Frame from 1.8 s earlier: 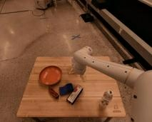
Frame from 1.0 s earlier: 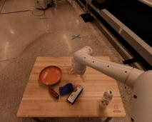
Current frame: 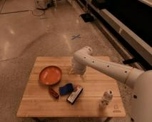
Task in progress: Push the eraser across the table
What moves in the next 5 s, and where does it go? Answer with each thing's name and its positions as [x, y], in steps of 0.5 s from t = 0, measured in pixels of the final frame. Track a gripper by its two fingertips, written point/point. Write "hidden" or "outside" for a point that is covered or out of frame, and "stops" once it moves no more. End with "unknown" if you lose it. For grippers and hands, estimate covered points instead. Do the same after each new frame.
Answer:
whiteboard eraser: [75, 95] [75, 95] [75, 95] [75, 95] [74, 95] [73, 97] [72, 99] [71, 101] [69, 102] [65, 104] [61, 106]
robot's right gripper: [82, 81]/[69, 73] [83, 81]/[69, 73] [84, 82]/[72, 76] [82, 82]/[77, 80] [80, 84]/[80, 84] [79, 88]/[79, 87] [80, 91]/[79, 90] [81, 95]/[80, 94] [79, 98]/[78, 97] [75, 99]/[74, 99] [71, 101]/[70, 101]

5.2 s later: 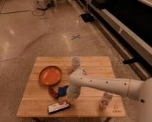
whiteboard eraser: [59, 107] [59, 107] [57, 108] [57, 108] [57, 108] [57, 108] [57, 108] [57, 108] [53, 107] [48, 106] [43, 106]
robot's right gripper: [70, 102]/[69, 101] [70, 102]/[69, 101] [69, 105]/[68, 104] [67, 108]/[66, 107] [64, 109]/[63, 108] [66, 107]/[65, 106] [70, 108]/[69, 107] [68, 108]/[67, 108] [64, 109]/[63, 109] [59, 110]/[58, 109] [54, 109]/[53, 109]

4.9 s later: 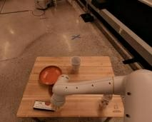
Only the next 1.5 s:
whiteboard eraser: [44, 106] [40, 106] [34, 105] [31, 104]
robot's right gripper: [55, 109]/[54, 109] [50, 109]/[49, 109] [44, 108]/[43, 108] [40, 108]/[38, 108]

